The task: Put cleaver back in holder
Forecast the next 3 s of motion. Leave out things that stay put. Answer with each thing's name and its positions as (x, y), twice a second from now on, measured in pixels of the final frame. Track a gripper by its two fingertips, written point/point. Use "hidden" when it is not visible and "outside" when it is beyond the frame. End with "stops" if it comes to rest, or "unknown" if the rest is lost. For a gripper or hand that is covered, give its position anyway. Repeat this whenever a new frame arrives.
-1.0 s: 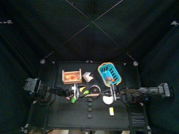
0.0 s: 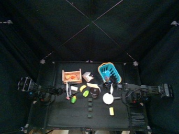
wooden toy cleaver: (95, 86) (94, 84) (93, 81) (91, 78) (91, 78) (90, 76) (90, 76)
right gripper: (98, 85)/(98, 86) (96, 82)/(96, 83) (94, 79)/(93, 80) (92, 76)/(91, 77) (91, 75)/(90, 76) stops

